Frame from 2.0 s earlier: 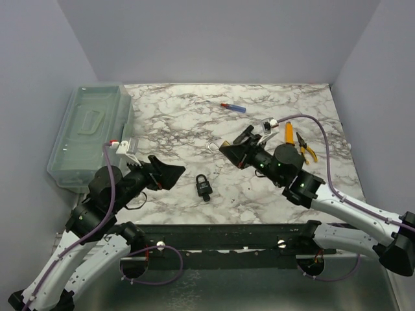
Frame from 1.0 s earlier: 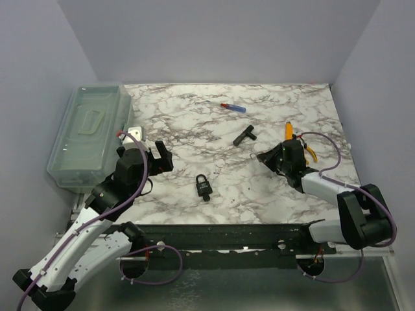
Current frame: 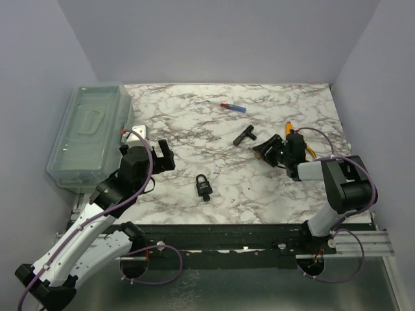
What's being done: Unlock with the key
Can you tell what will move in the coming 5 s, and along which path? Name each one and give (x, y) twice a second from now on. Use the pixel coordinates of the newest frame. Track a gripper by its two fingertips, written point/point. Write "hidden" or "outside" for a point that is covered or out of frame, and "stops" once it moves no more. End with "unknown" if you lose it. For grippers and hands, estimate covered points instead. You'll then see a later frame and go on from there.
robot's left gripper: (148, 155)/(172, 152) (148, 155)/(172, 152) (147, 155)/(171, 152) (146, 154)/(170, 151) (146, 154)/(170, 151) (146, 153)/(170, 150) (147, 153)/(171, 150) (158, 158)/(182, 157) (155, 158)/(178, 156) (145, 156)/(170, 152) (142, 155)/(166, 151)
robot's right gripper: (254, 148)/(260, 155) (260, 143)/(271, 152) (264, 141)/(266, 143) (257, 147)/(259, 147) (252, 149)/(253, 149) (250, 152)/(250, 153) (250, 145)/(252, 146) (251, 133)/(263, 137) (232, 154)/(249, 156) (199, 167)/(220, 163) (194, 188)/(215, 182)

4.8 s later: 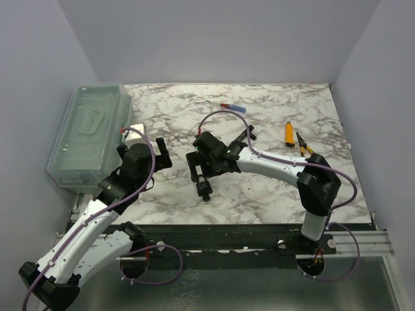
black padlock with key: (204, 187) (204, 187) (204, 187) (208, 188) (211, 182) (210, 171) (208, 170) (206, 169) (205, 167) stops
robot's left gripper: (142, 155)/(167, 151) (142, 156)/(166, 152) (142, 156)/(166, 152) (143, 156)/(168, 152) (163, 157)/(184, 158) (196, 168)/(209, 169) (206, 170)/(214, 170) (208, 166)/(212, 166) (200, 165)/(204, 164) (198, 165)/(202, 165) (205, 164)/(208, 166)
robot's right gripper: (193, 179)/(214, 173) (195, 193)/(216, 188) (196, 196)/(213, 191) (199, 194)/(212, 190) (206, 188)/(218, 183) (205, 178)/(216, 171) (202, 179)/(213, 171) (200, 176)/(210, 169) (201, 170)/(216, 160) (206, 176)/(221, 165) (211, 186)/(219, 173)

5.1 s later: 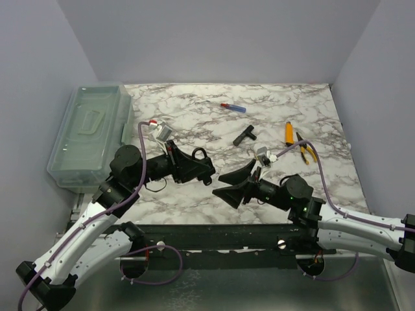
black padlock with key: (203, 165) (206, 163) (209, 162) (208, 160) (206, 153) (199, 151) (193, 151) (184, 154) stops
robot's left gripper: (207, 163)/(209, 166) (211, 160)/(213, 162) (212, 159)/(213, 162) (211, 158)/(213, 161) (208, 150)/(212, 151) (205, 149)/(208, 150) (194, 151)/(199, 149) (186, 155)/(190, 151) stops
robot's right gripper: (213, 190)/(219, 177) (210, 188)/(212, 179) (207, 180)/(209, 173) (207, 173)/(208, 171) (204, 164)/(206, 162) (199, 164)/(214, 155) (198, 165)/(214, 155) (187, 168)/(202, 158) (187, 170)/(200, 161) (188, 169)/(196, 163) (189, 167)/(194, 164)

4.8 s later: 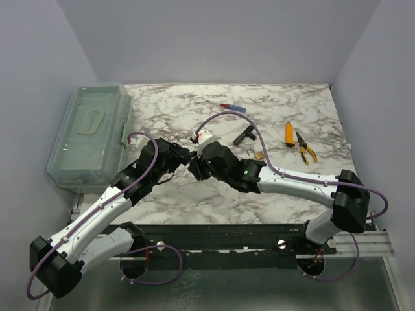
black padlock with key: (182, 154) (181, 156) (182, 157) (184, 155) (186, 157) (188, 159) (190, 161) (192, 163) (194, 166) (194, 167) (196, 172)
robot's left gripper: (184, 154)/(188, 150) (184, 156)/(187, 152) (186, 157)/(189, 154) (189, 154)/(192, 152) (193, 155)/(195, 155) (196, 157)/(197, 159) (194, 159)/(196, 160) (195, 160)/(197, 161) (199, 164)/(201, 166) (198, 162)/(201, 164) (189, 157)/(199, 161)
robot's right gripper: (190, 167)/(195, 164) (188, 170)/(193, 167) (190, 171)/(194, 168) (191, 171)/(194, 168) (192, 175)/(193, 171) (192, 184)/(191, 175) (200, 184)/(201, 168) (195, 179)/(198, 165) (194, 175)/(195, 168) (195, 173)/(196, 170) (199, 181)/(200, 178)

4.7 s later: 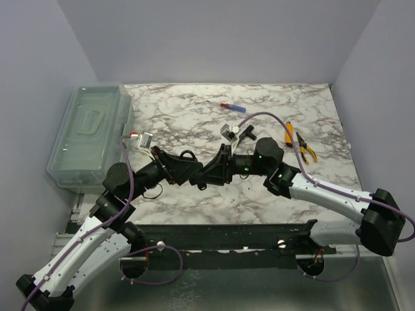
black padlock with key: (195, 170) (196, 173) (198, 176) (198, 175) (201, 183) (207, 198) (206, 199) (204, 196) (203, 190) (200, 178) (199, 163)
robot's left gripper: (194, 159)/(202, 163) (185, 156)/(196, 159) (188, 158)/(195, 158) (190, 159)/(195, 159) (179, 155)/(193, 164) (185, 168)/(190, 192) (200, 173)/(198, 194) (199, 179)/(197, 195) (195, 174)/(196, 187) (189, 162)/(194, 170) (186, 150)/(193, 151)
robot's right gripper: (196, 178)/(197, 175) (200, 182)/(201, 179) (201, 185)/(202, 181) (201, 182)/(203, 178) (205, 187)/(205, 183) (216, 205)/(212, 200) (214, 205)/(209, 201) (210, 200)/(206, 195) (210, 193)/(207, 189) (205, 182)/(205, 177) (203, 167)/(206, 164)

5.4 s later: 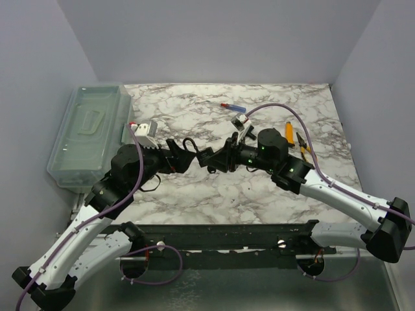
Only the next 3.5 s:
black padlock with key: (202, 155) (202, 152) (201, 149) (200, 146) stops
robot's left gripper: (174, 151)/(194, 153) (154, 146)/(178, 146) (146, 149)/(170, 148) stops
robot's right gripper: (205, 161)/(208, 158) (210, 166)/(213, 164) (203, 167)/(207, 167) (200, 150)/(203, 151) (198, 147)/(203, 149) (197, 144)/(208, 149) (215, 123)/(231, 124) (257, 137)/(278, 139)

